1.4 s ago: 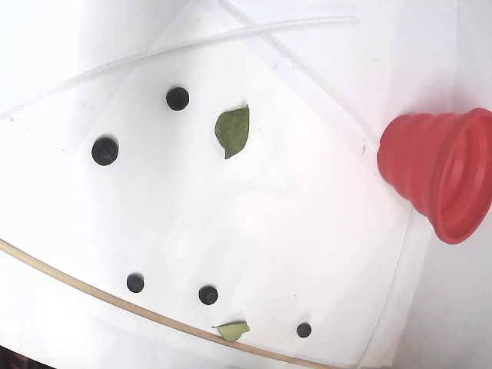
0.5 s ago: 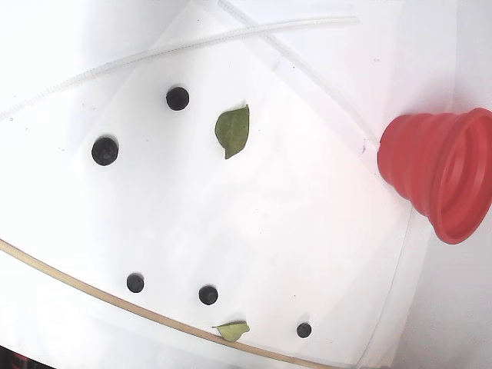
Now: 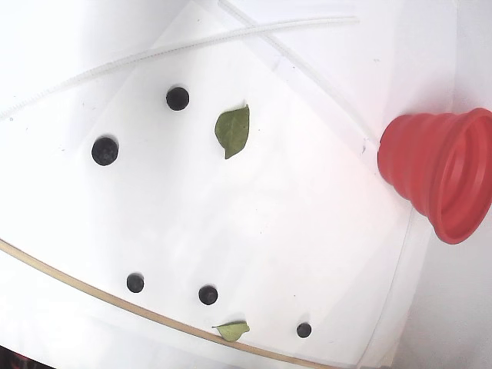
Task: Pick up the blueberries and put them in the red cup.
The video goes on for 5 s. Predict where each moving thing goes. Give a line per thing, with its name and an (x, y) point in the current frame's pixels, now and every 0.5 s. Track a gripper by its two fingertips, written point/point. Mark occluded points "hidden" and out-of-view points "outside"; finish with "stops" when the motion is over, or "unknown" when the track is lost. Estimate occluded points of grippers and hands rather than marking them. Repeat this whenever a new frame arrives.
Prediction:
pink-tipped black gripper: outside outside outside outside outside outside outside (251, 364)/(265, 367) (241, 351)/(256, 363) (220, 334)/(236, 350) (206, 315)/(223, 333)

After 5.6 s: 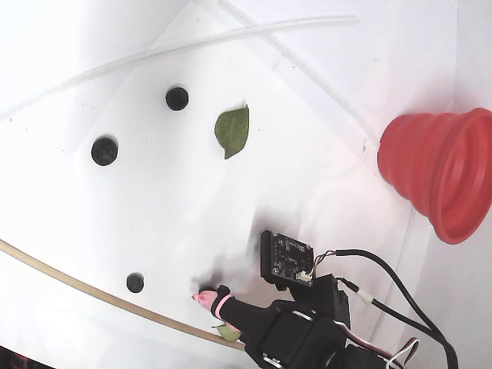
dark blueberry: (208, 295) hidden (208, 295) (208, 295) (208, 296) (208, 297) (204, 304) (202, 317) hidden (288, 331) (334, 340)
pink-tipped black gripper: (197, 298)/(216, 317) (193, 291)/(213, 310) (195, 284)/(215, 303) (193, 283)/(213, 302) (193, 285)/(212, 303) (194, 288)/(212, 303) (190, 297)/(208, 310) (195, 312)/(211, 325) (228, 323)/(242, 335) (278, 325)/(289, 337) (325, 333)/(335, 344)

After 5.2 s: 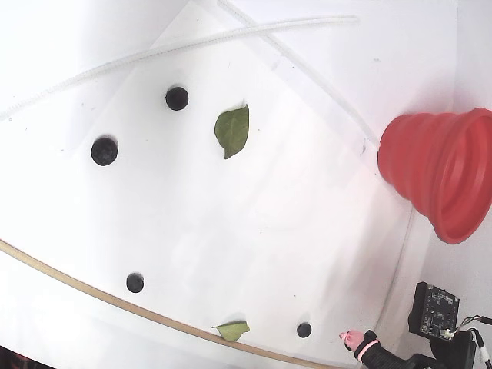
dark blueberry: (353, 343) (373, 333) (403, 316) (441, 294) (462, 260) hidden hidden hidden hidden hidden hidden
pink-tipped black gripper: (344, 337)/(354, 347) (364, 327)/(373, 338) (396, 309)/(403, 320) (436, 285)/(440, 297) (457, 251)/(460, 263) (458, 228)/(460, 241) (461, 215)/(464, 230) (464, 224)/(468, 241) (460, 262)/(465, 276) (429, 300)/(437, 314) (397, 337)/(407, 351)

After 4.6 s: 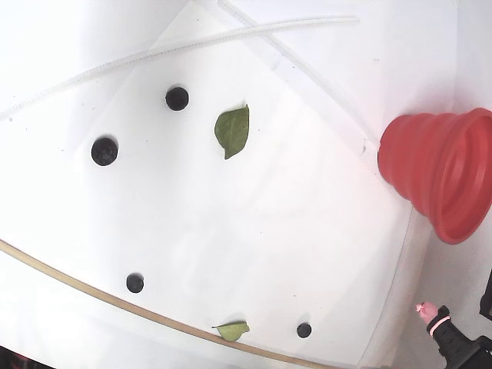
pink-tipped black gripper: (422, 307)/(430, 322) (391, 344)/(401, 358) (365, 359)/(376, 367) (337, 363)/(349, 367) (320, 354)/(333, 367) (307, 349)/(321, 365) (304, 339)/(316, 356) (301, 334)/(312, 350) (298, 329)/(309, 345) (297, 324)/(307, 342) (297, 322)/(306, 340)

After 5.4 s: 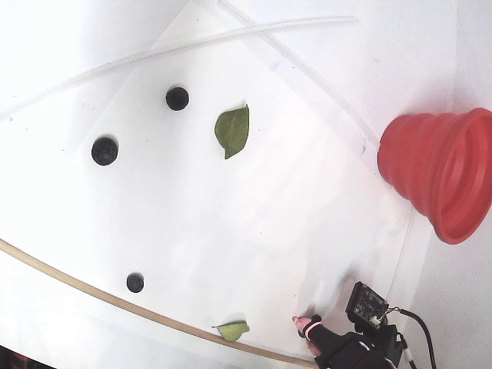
small dark blueberry: (304, 331) (307, 333) (327, 331) (348, 328) (368, 326) (390, 314) (413, 303) (435, 288) (456, 269) (478, 249) (490, 238)
pink-tipped black gripper: (297, 320)/(306, 338) (299, 321)/(308, 339) (320, 319)/(329, 337) (341, 317)/(349, 334) (361, 315)/(369, 332) (384, 303)/(391, 320) (407, 292)/(413, 308) (431, 276)/(435, 293) (454, 256)/(457, 273) (478, 235)/(479, 253) (488, 220)/(488, 239)

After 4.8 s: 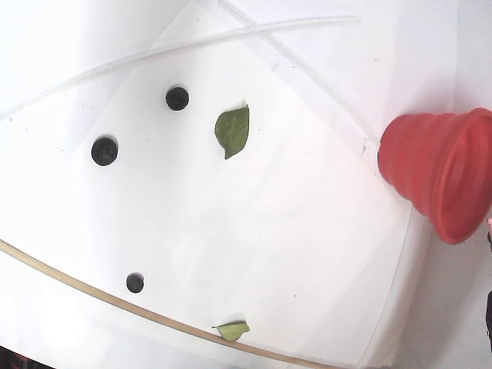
pink-tipped black gripper: (490, 223)/(490, 241) (481, 217)/(483, 235) (472, 213)/(476, 232) (467, 224)/(474, 240) (430, 234)/(445, 247) (385, 232)/(410, 240) (341, 221)/(374, 226) (284, 205)/(323, 209) (226, 189)/(272, 192) (187, 173)/(238, 175) (173, 157)/(226, 160)

